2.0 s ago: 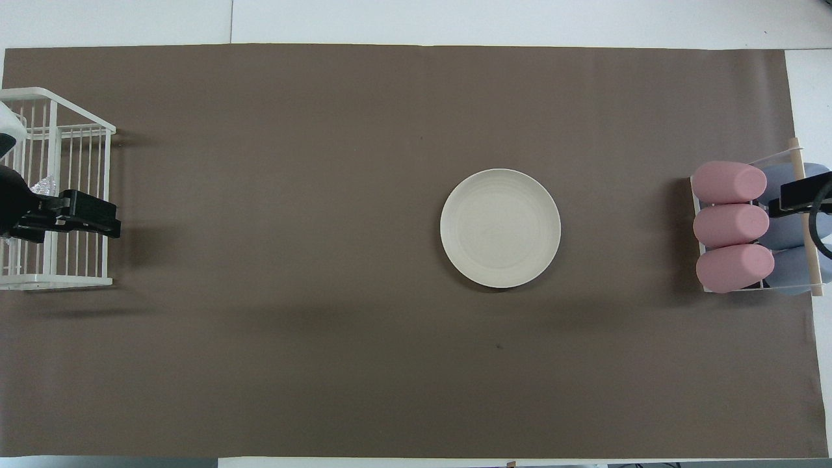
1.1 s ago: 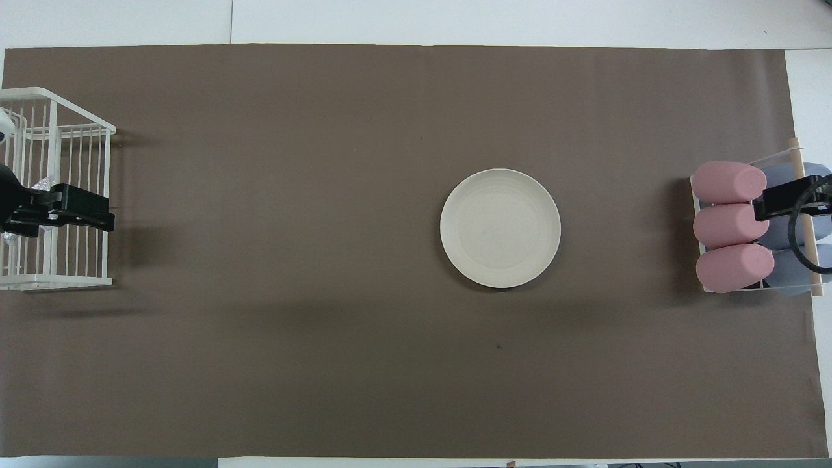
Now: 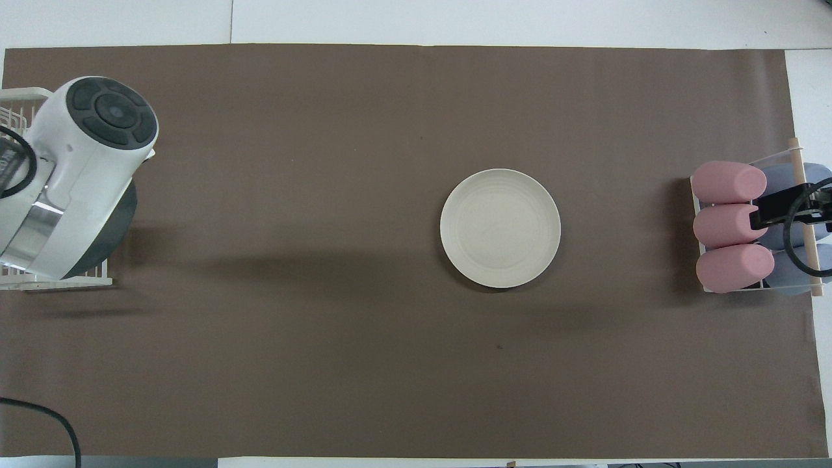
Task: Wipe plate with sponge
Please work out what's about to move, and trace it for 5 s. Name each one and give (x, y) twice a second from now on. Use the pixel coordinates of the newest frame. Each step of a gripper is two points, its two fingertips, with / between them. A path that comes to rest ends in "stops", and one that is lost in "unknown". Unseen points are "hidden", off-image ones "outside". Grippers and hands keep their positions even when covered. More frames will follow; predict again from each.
silver mesh sponge: hidden (26, 214) (26, 214) (26, 214) (45, 212) (104, 204) (160, 209) (241, 254) (289, 268) (307, 265) (335, 282)
robot's left gripper: (70, 208)/outside (90, 196)/(23, 179) (68, 198)/(2, 183) (48, 195)/(21, 189) (36, 191)/(30, 190) (73, 172)/(68, 172) (147, 180)/(144, 182) (231, 228)/(230, 230) (276, 240)/(277, 241) (288, 237)/(289, 238) (330, 259)/(331, 260)
robot's right gripper: (827, 221)/(756, 220) (828, 224)/(756, 222) (806, 248)/(744, 202) (717, 248)/(680, 184) (607, 256)/(595, 183) (550, 270)/(547, 193) (505, 264)/(501, 189) (462, 245)/(457, 176) (416, 280)/(408, 209) (381, 304)/(375, 232) (365, 321)/(357, 248)

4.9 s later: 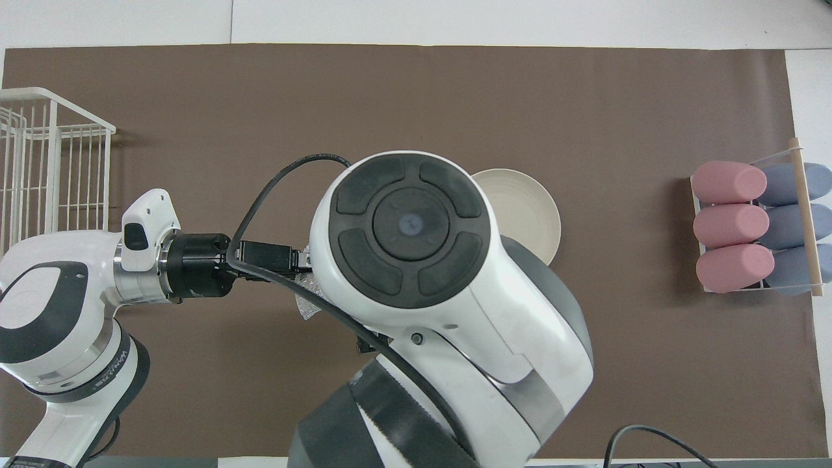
silver mesh sponge: (335, 282) (333, 280) (333, 280) (333, 281) (347, 277) (426, 248) (494, 233) (523, 227) (517, 225) (491, 226) (456, 233)
robot's left gripper: (330, 259)/(331, 260) (328, 258)/(329, 259) (328, 259)/(329, 260) (330, 262)/(331, 263) (319, 261)/(326, 270) (308, 258)/(319, 273) (312, 270)/(311, 283) (313, 265)/(289, 279) (303, 259)/(274, 274) (295, 252)/(264, 267) (297, 252)/(261, 266)
robot's right gripper: (366, 319)/(357, 246) (366, 319)/(358, 250) (364, 296)/(362, 275) (364, 287)/(364, 280) (369, 286)/(369, 279) (467, 251)/(466, 245) (515, 234)/(515, 229) (546, 230)/(546, 225) (535, 226)/(535, 221) (510, 228)/(510, 224) (473, 237)/(473, 232)

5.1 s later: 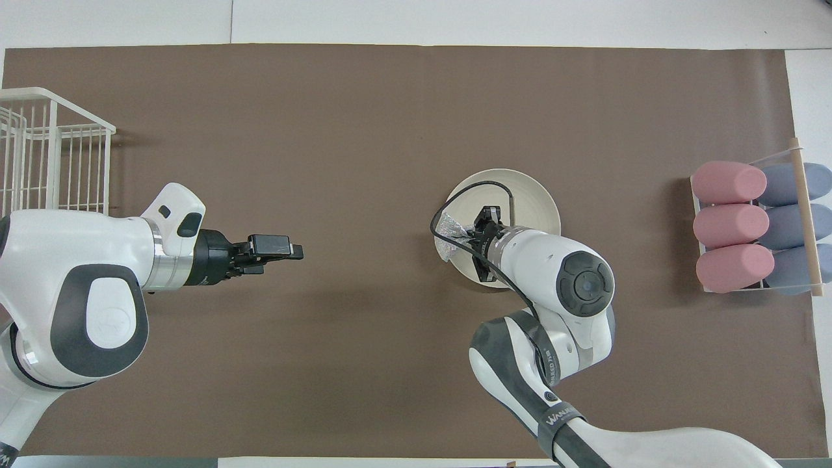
silver mesh sponge: (452, 234) (473, 227) (523, 215) (522, 217) (473, 226) (451, 237) (459, 213) (392, 211) (346, 238) stops
robot's left gripper: (298, 250)/(262, 265) (298, 247)/(262, 263) (296, 243)/(261, 260) (295, 242)/(260, 260) (293, 235)/(258, 256) (292, 234)/(258, 255) (291, 233)/(257, 255) (296, 229)/(267, 256) (291, 260)/(269, 276) (318, 252)/(299, 257) (349, 236)/(328, 242)
robot's right gripper: (471, 238)/(471, 233) (489, 232)/(489, 227) (535, 215)/(535, 211) (539, 215)/(539, 210) (486, 231)/(486, 227) (462, 242)/(463, 237) (481, 223)/(481, 218) (416, 220)/(417, 214) (375, 245)/(375, 239) stops

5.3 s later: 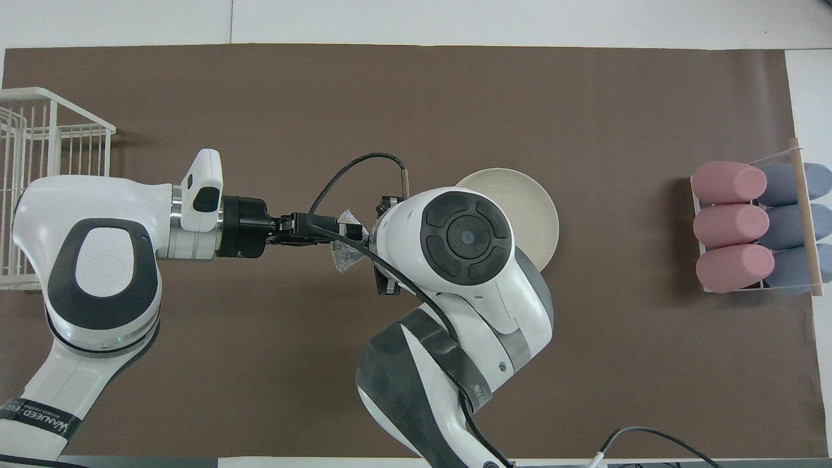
silver mesh sponge: (352, 242) (355, 244) (361, 248) (355, 252) (313, 257) (263, 266) (211, 285) (157, 292) (91, 280) hidden hidden
robot's left gripper: (358, 230)/(341, 234) (354, 239)/(351, 239) (353, 241)/(351, 241) (348, 242)/(347, 242) (302, 241)/(300, 242) (254, 256)/(251, 256) (222, 268)/(218, 268) (165, 287)/(160, 287) (83, 277)/(78, 276) (56, 223)/(51, 222) (38, 185)/(34, 184)
robot's right gripper: (380, 249)/(380, 243) (381, 250)/(382, 244) (389, 261)/(390, 227) (540, 237)/(524, 178) (634, 205)/(588, 161) (741, 186)/(691, 147) (766, 198)/(717, 155) (767, 211)/(722, 163) (764, 230)/(714, 182) (799, 221)/(736, 207) (794, 205)/(729, 200)

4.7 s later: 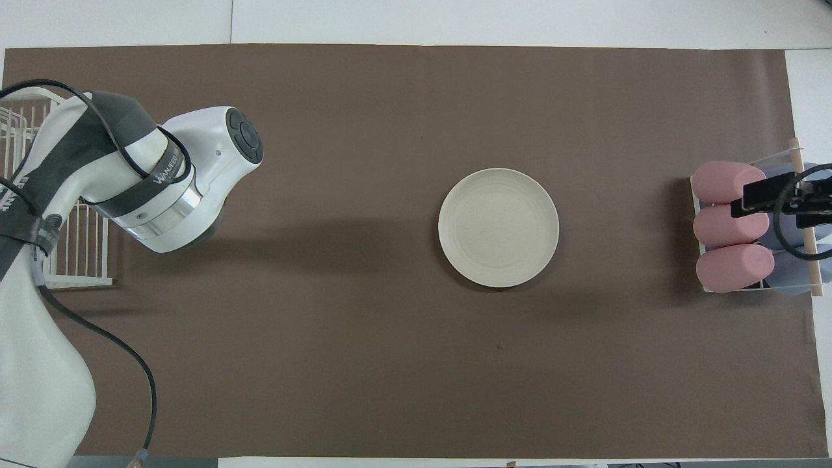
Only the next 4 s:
robot's left gripper: (42, 199)/(38, 197) (41, 183)/(36, 182) (42, 184)/(38, 183) (60, 185)/(21, 181) (83, 187)/(17, 184) (118, 188)/(48, 199) (113, 205)/(42, 220) (107, 227)/(35, 235) (110, 217)/(37, 223)
robot's right gripper: (798, 218)/(735, 208) (792, 202)/(726, 198) (797, 217)/(729, 213) (815, 216)/(733, 220) (801, 230)/(726, 228) (793, 219)/(722, 215) (799, 223)/(728, 217) (789, 215)/(718, 211) (810, 226)/(740, 219)

